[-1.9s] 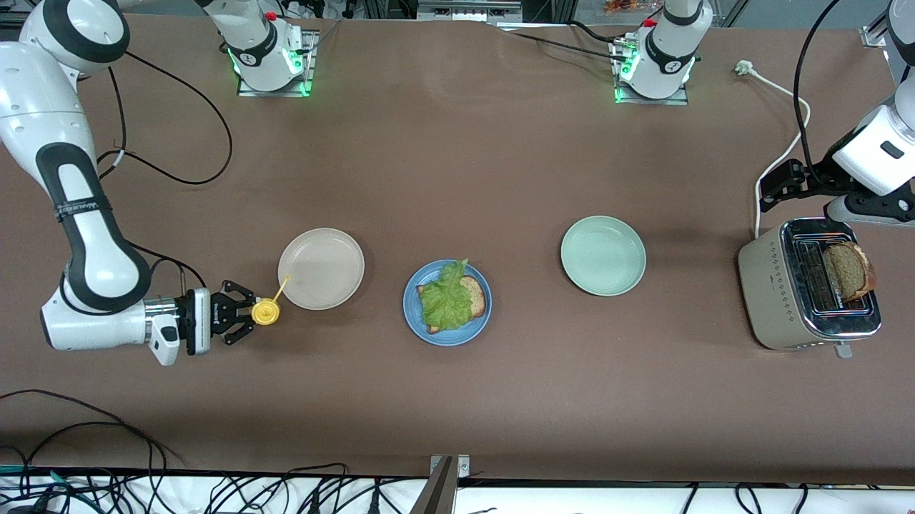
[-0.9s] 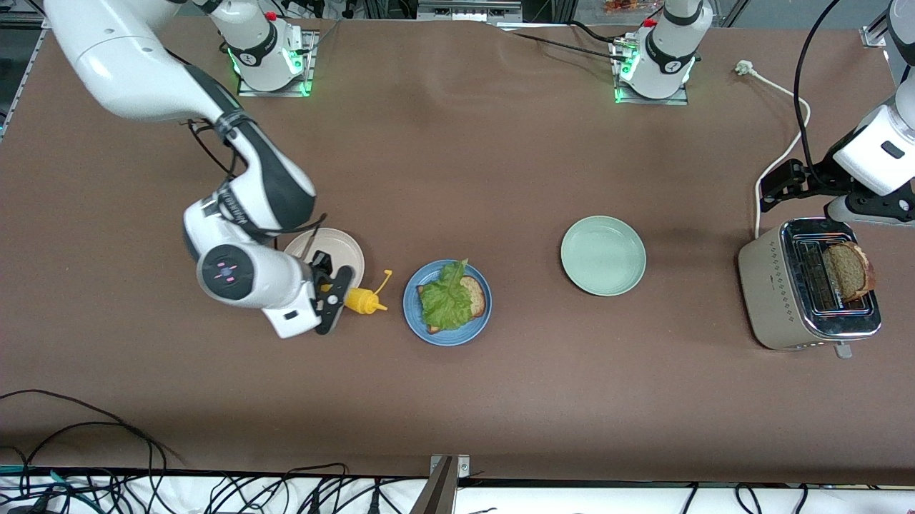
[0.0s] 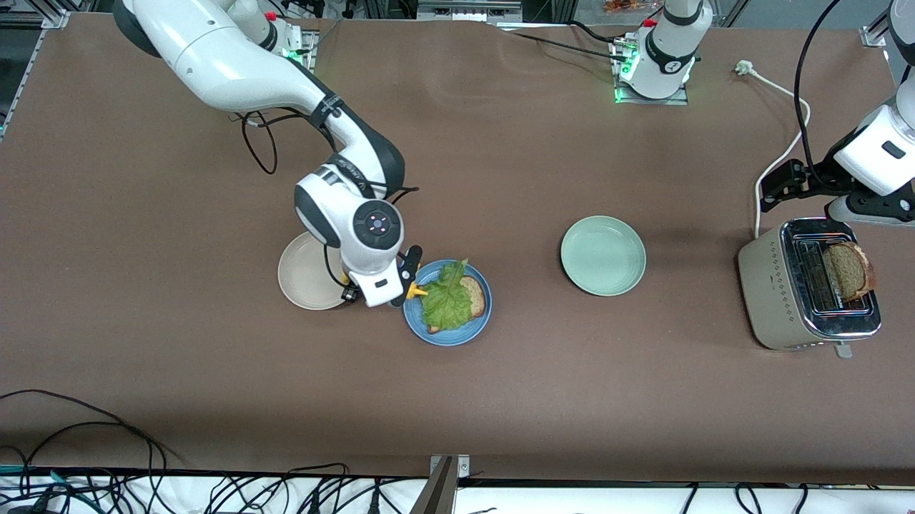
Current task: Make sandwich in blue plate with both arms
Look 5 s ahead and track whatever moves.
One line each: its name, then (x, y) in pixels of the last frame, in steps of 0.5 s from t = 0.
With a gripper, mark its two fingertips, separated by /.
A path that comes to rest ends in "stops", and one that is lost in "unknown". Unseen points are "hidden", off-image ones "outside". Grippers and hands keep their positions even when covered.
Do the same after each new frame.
yellow mustard bottle: (382, 287) (384, 287) (387, 287) (386, 286) (388, 270) (349, 277) (291, 281) (252, 280) stops
robot's left gripper: (765, 206)/(824, 212) (765, 206)/(824, 212) (765, 206)/(824, 212) (765, 206)/(824, 212) (765, 206)/(824, 212) (766, 206)/(825, 212) (781, 211)/(839, 214) (811, 227)/(868, 226) (844, 241)/(901, 242) (861, 255)/(912, 257) (851, 269)/(898, 271)
robot's right gripper: (353, 285)/(357, 276) (364, 281)/(367, 273) (360, 286)/(363, 278) (358, 288)/(361, 280) (362, 270)/(365, 260) (316, 278)/(319, 267) (272, 285)/(273, 274) (245, 288)/(244, 277) (245, 287)/(244, 277) (262, 286)/(260, 276) (263, 286)/(261, 277)

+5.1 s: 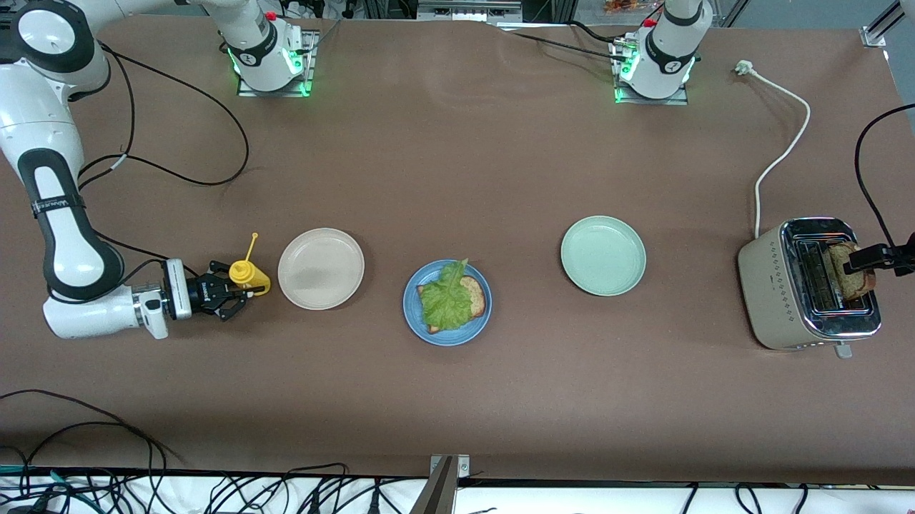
toasted bread slice: (848, 271) (848, 271) (851, 271) (870, 274) (884, 274) (832, 276) (743, 280) (636, 278) (554, 283) (488, 292) (453, 293)
robot's left gripper: (847, 270)/(895, 271) (843, 272)/(875, 273) (854, 275)/(861, 276) (882, 280)/(887, 280) (909, 268)/outside (854, 272)/(859, 273) (756, 276)/(761, 277) (646, 272)/(650, 273) (569, 284)/(573, 285) (502, 294)/(505, 294) (463, 294)/(466, 294)
robot's right gripper: (265, 286)/(262, 277) (268, 287)/(267, 280) (267, 298)/(262, 271) (254, 307)/(249, 271) (217, 308)/(212, 271) (184, 303)/(179, 263) (156, 297)/(159, 252) (147, 287)/(163, 243) (136, 275)/(171, 241) (120, 264)/(167, 241) (107, 240)/(158, 221)

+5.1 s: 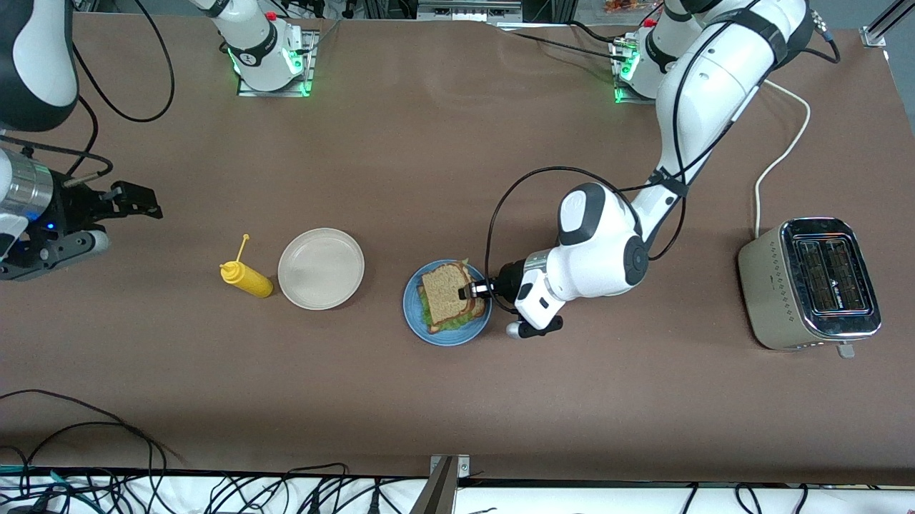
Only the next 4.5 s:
robot's left gripper: (460, 293)/(463, 293) (455, 295)/(460, 294) (447, 301)/(472, 297) (455, 291)/(491, 288) (501, 259)/(546, 259) (577, 238)/(627, 232) (653, 216)/(709, 212) (734, 199)/(792, 199) (756, 178)/(813, 178) (758, 173)/(814, 175)
robot's right gripper: (106, 233)/(157, 215) (97, 203)/(151, 195) (77, 191)/(134, 184) (56, 187)/(114, 183) (28, 183)/(92, 178) (29, 184)/(93, 179) (13, 183)/(80, 178) stops

